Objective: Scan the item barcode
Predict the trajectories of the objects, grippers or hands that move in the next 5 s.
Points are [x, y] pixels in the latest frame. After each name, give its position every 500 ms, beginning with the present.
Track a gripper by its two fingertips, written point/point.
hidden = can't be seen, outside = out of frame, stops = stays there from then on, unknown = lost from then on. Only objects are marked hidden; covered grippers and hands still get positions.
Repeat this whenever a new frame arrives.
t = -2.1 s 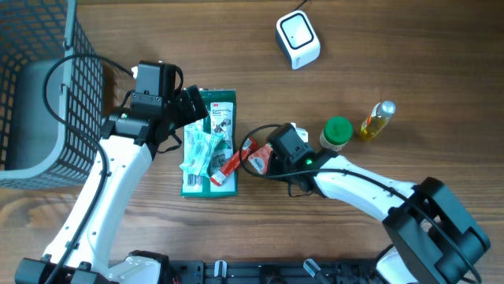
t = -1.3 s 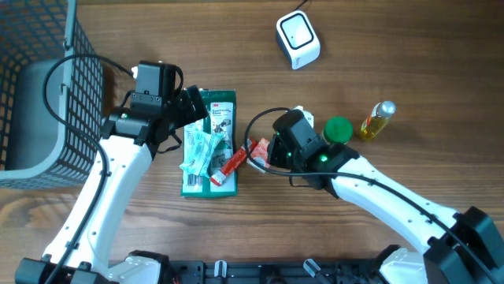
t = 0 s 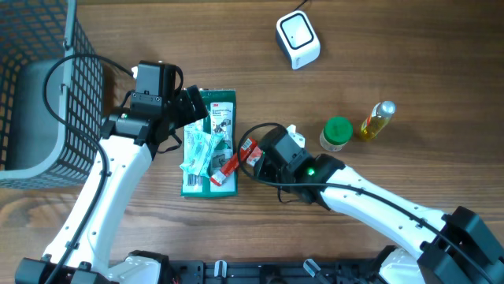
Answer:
red tissue pack: [261, 156] [261, 159] [259, 159] [259, 159] [261, 157] [269, 150] [275, 149] [285, 163] [293, 175] stops
robot's right gripper: [256, 166]/[271, 173] [268, 156]/[282, 163] [264, 158]/[278, 165] [265, 158]/[277, 164] [267, 160]/[270, 161] [275, 147]/[276, 147] [289, 149]/[289, 149] [304, 166]/[304, 166] [305, 171]/[305, 171] stops

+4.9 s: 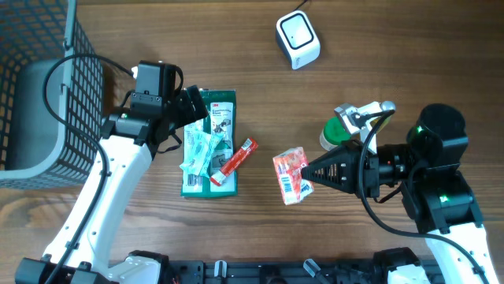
red tissue pack: [293, 175] [291, 166] [279, 169] hidden hidden hidden [297, 17] hidden [331, 134] [336, 132] [344, 130]
robot's right gripper: [305, 172]/[305, 171] [302, 163]/[302, 163] [289, 163]/[290, 163] [293, 157]/[293, 157] [300, 71]/[300, 71] [295, 31]/[296, 31] [299, 25]/[300, 25] [315, 42]/[316, 41] [334, 126]/[334, 126] [339, 126]/[340, 126] [337, 126]/[357, 123]

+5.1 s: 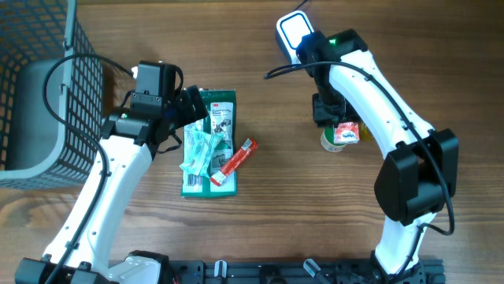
robot's left gripper: [160, 114]/[197, 101] [160, 114]/[197, 101] [159, 114]/[197, 101] [159, 114]/[196, 101] [155, 116]/[194, 102] [155, 116]/[193, 102] [155, 116]/[193, 102] [157, 115]/[195, 102] [151, 129]/[190, 116] [117, 137]/[152, 117] [117, 137]/[152, 117]
robot's right gripper: [331, 126]/[352, 124] [253, 128]/[285, 125] [202, 145]/[240, 142] [216, 154]/[230, 154] [222, 159]/[226, 159] [221, 159]/[226, 159] [220, 159]/[228, 161] [221, 161]/[232, 163] [228, 151]/[238, 154] [210, 165]/[220, 166] [211, 167]/[211, 167]

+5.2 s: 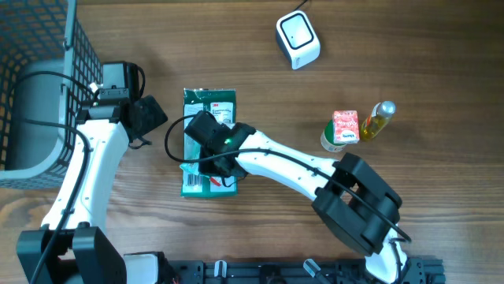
red stick sachet: [228, 164] [232, 166] [238, 167] [243, 168] [247, 169] stops
robot's right gripper: [213, 168]/[214, 168] [223, 176]/[225, 177] [230, 182]/[234, 182] [236, 188]/[245, 186] [245, 189]/[249, 187] [249, 180]/[259, 179] [249, 187]/[258, 187] [249, 184]/[259, 185] [245, 187]/[254, 188] [249, 187]/[258, 188] [254, 187]/[262, 187]

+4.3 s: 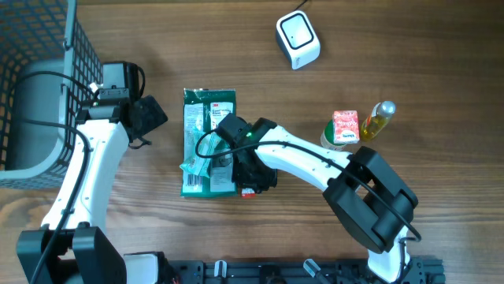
robot's right gripper: [246, 187]/[255, 188] [255, 186]/[264, 186] [253, 185]/[261, 185] [250, 190]/[261, 189] [253, 189]/[263, 188] [254, 188]/[264, 188] [254, 188]/[265, 187] [253, 188]/[265, 187] [254, 189]/[267, 189] stops

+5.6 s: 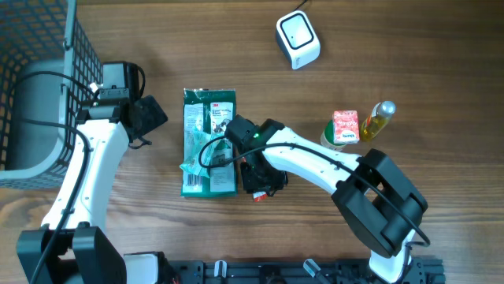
red stick sachet: [250, 173] [255, 170] [256, 170] [257, 170] [256, 170] [256, 170] [253, 171] [244, 173] [236, 174] [231, 183] [231, 202]
robot's right gripper: [253, 191]/[267, 189] [256, 187]/[266, 186] [257, 187]/[267, 185] [261, 186]/[268, 185] [257, 188]/[268, 187] [261, 188]/[271, 188] [257, 189]/[267, 189] [263, 191]/[264, 191] [262, 178]/[262, 178] [249, 202]/[251, 196] [251, 205]/[258, 193]

